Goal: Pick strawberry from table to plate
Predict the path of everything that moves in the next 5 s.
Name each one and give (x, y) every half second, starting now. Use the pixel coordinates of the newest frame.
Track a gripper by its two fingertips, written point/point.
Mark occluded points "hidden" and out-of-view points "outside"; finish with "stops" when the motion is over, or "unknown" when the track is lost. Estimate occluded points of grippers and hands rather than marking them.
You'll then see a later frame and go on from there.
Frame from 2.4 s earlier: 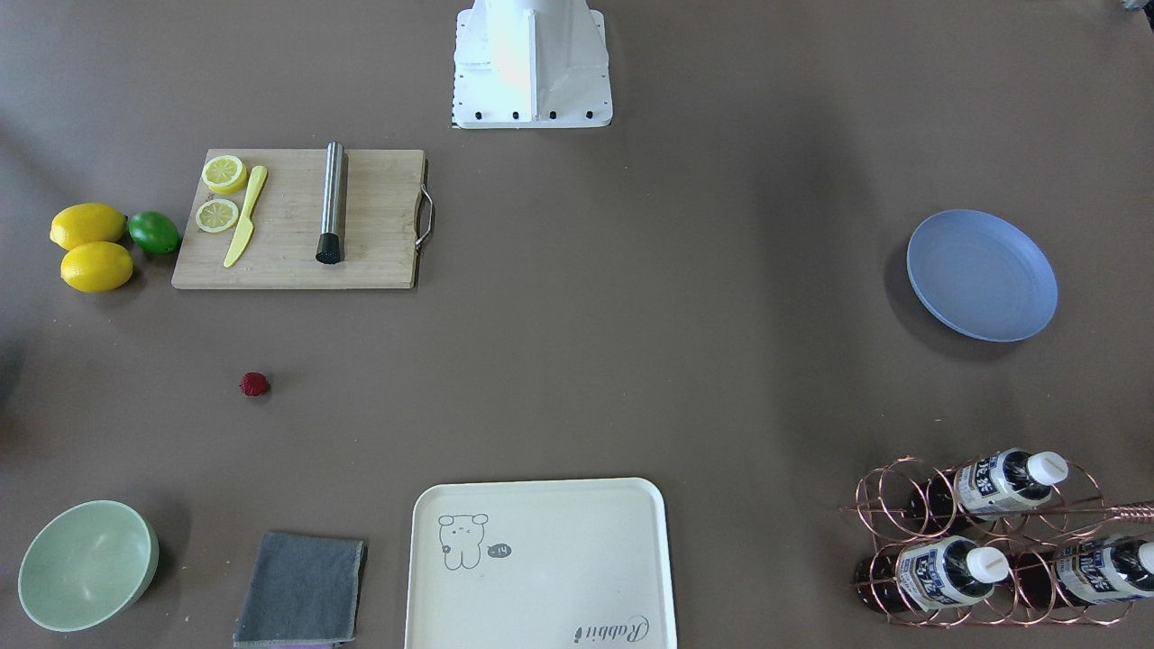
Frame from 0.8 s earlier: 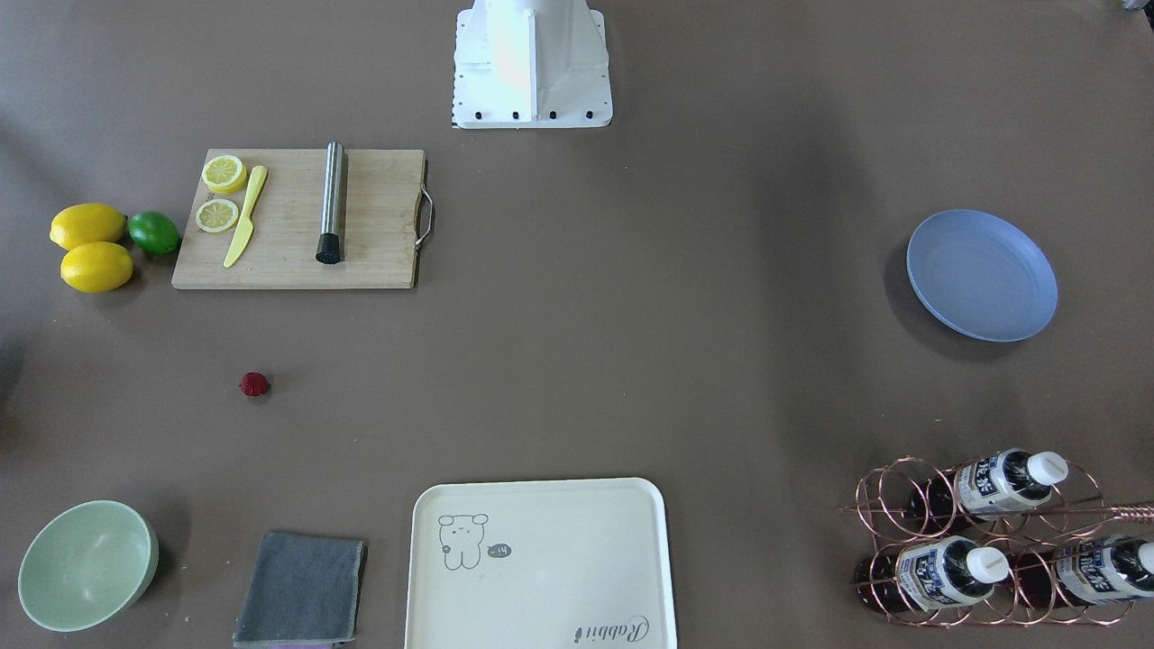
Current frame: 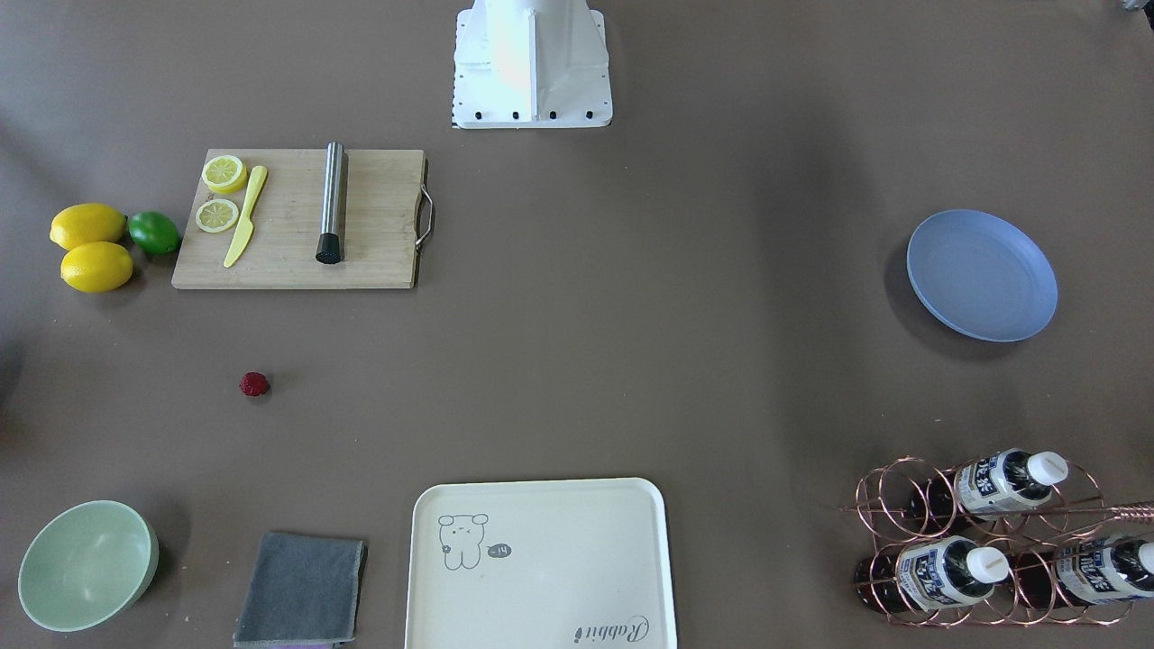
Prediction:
blue plate: (981, 274) (981, 274) (981, 274) (981, 274) (981, 274) (981, 274) (981, 274) (979, 280) (977, 286) (951, 289) (880, 286)
robot's left gripper: outside outside outside outside/(1115, 253) (1132, 287)/(1078, 281) (1095, 291)/(1045, 282) (1075, 295)/(1027, 284) (1068, 300)/(1026, 290) (1056, 299)/(1031, 294) (1040, 298)/(1037, 298) (972, 288)/(969, 288)

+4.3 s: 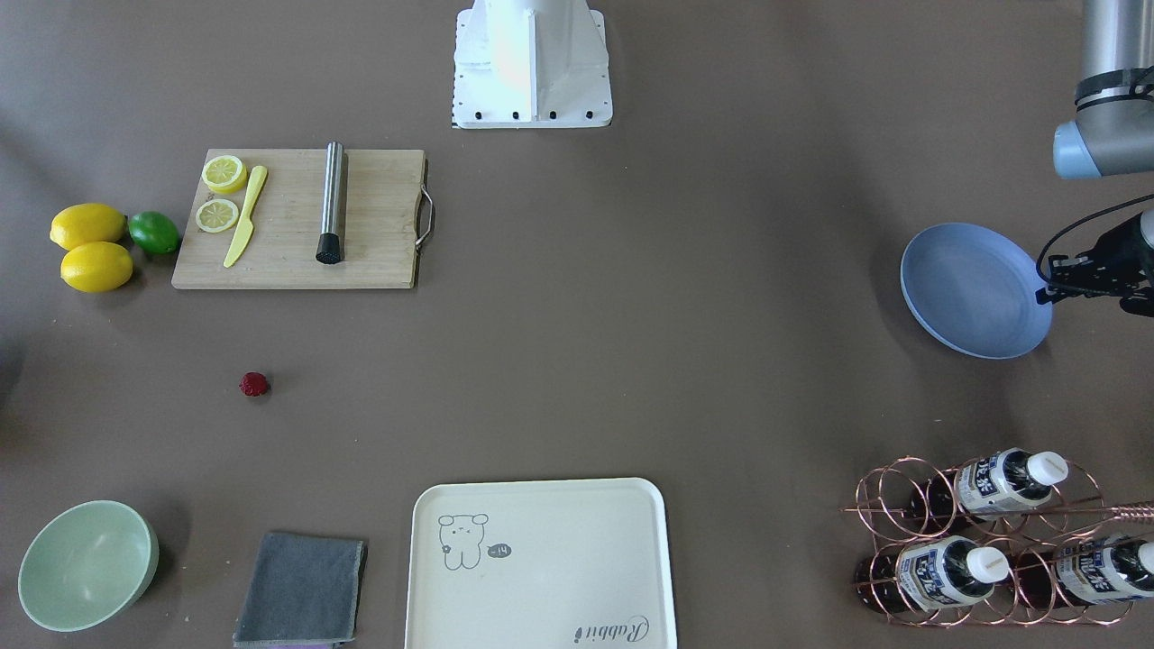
blue plate: (975, 290) (904, 287) (810, 281) (666, 270) (535, 260) (523, 265) stops
red strawberry: (254, 384) (254, 384) (254, 384) (254, 384) (254, 384) (254, 384) (254, 384) (255, 384) (257, 383) (259, 383) (316, 354)
robot's left gripper: (1043, 298)/(1040, 297) (1015, 296)/(1012, 296) (838, 276)/(836, 276) (660, 261)/(658, 261) (603, 251)/(601, 251) (596, 254)/(594, 254) (608, 253)/(584, 253) (620, 253)/(580, 254) (623, 255)/(584, 256) (624, 255)/(583, 255) (636, 254)/(582, 251)
robot's right gripper: outside outside outside outside (41, 312)/outside (167, 343)/(96, 356) (244, 361)/(175, 374) (273, 374)/(205, 387) (277, 377)/(215, 389) (266, 381)/(243, 385) (295, 371)/(272, 375)

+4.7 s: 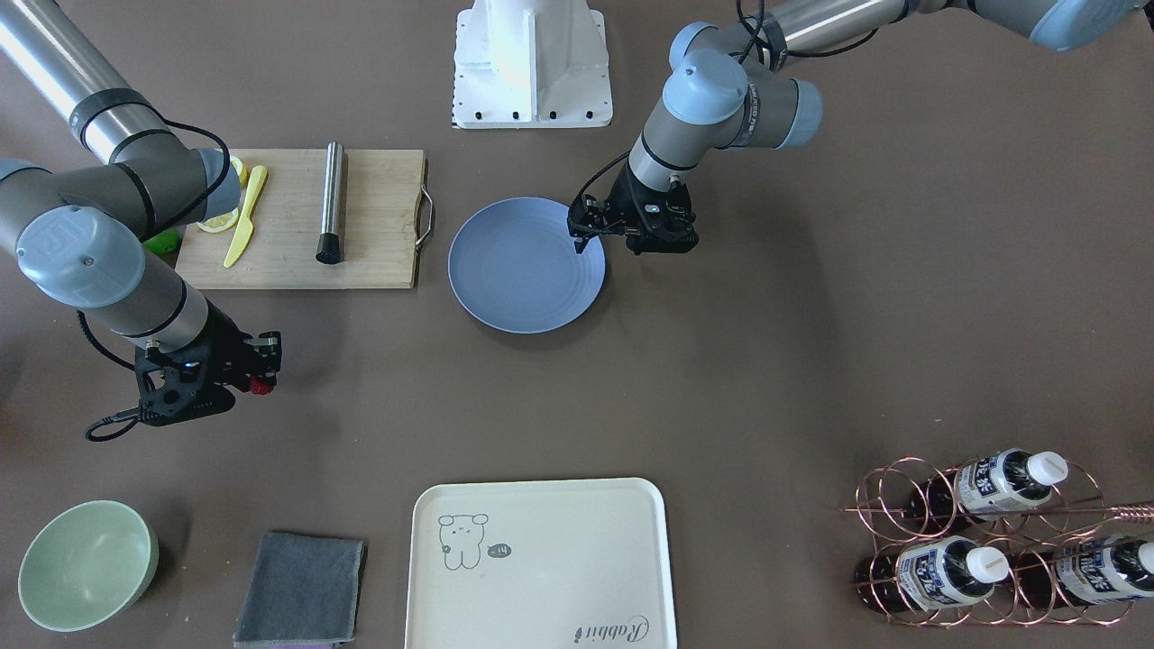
red strawberry: (260, 382) (372, 326) (484, 269) (518, 255) (525, 256) stops
robot's left gripper: (626, 253)/(581, 252) (668, 255)/(611, 257) (743, 269)/(683, 274) (794, 284)/(732, 291) (800, 284)/(737, 291) (799, 284)/(737, 291) (800, 284)/(737, 291) (827, 285)/(763, 293) (995, 276)/(926, 275) outside/(1152, 257) outside
robot's right gripper: (273, 380)/(250, 385) (355, 339)/(333, 343) (499, 271)/(478, 273) (539, 248)/(519, 249) (534, 257)/(514, 258) (532, 261)/(513, 262) (542, 263)/(503, 266) (523, 267)/(461, 271) (307, 307)/(235, 315) outside outside

